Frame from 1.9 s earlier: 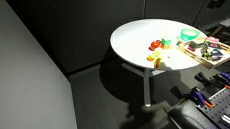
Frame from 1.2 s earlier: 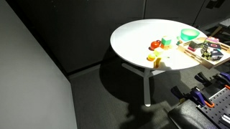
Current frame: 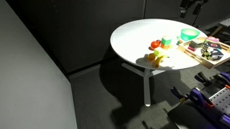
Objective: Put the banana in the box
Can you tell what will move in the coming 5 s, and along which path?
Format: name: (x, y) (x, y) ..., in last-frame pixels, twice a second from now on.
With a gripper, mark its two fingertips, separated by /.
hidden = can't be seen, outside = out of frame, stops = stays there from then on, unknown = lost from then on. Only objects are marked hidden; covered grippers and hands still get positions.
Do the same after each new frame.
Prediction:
gripper: (195, 15)/(183, 18) (185, 26)/(173, 30) (176, 35)/(165, 39) (170, 40)/(159, 44) (169, 42)/(158, 44) (169, 42)/(157, 45) (169, 43)/(158, 45) (169, 47)/(158, 50) (166, 51)/(155, 54) (164, 54)/(153, 56) (161, 57)/(151, 60)

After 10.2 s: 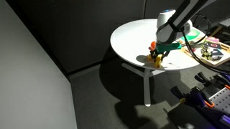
yellow banana: (158, 61) (158, 61) (159, 58) (160, 55) (167, 51) (178, 46) (188, 43) (198, 40) (202, 39) stops
gripper: (162, 60)/(155, 61) (160, 61)/(155, 61) (159, 59)/(155, 60) (161, 55)/(156, 56) (168, 51)/(163, 52) (179, 45)/(174, 47) (189, 42)/(183, 43) (198, 39)/(192, 40) (204, 38)/(197, 39) stops

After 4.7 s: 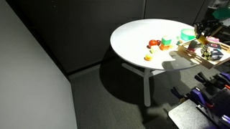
yellow banana: (203, 39) (204, 38) (210, 35) (212, 33) (211, 34) (212, 37) (212, 40) (209, 43) (203, 47) (200, 49) (201, 49)
gripper: (203, 38)/(197, 39) (205, 38)/(199, 38) (211, 36)/(204, 36) (213, 34)/(207, 33) (212, 35)/(205, 34) (214, 38)/(207, 37) (215, 41)/(208, 40) (212, 41)/(206, 41) (214, 41)/(203, 40) (216, 38)/(202, 38) (215, 33)/(200, 33)

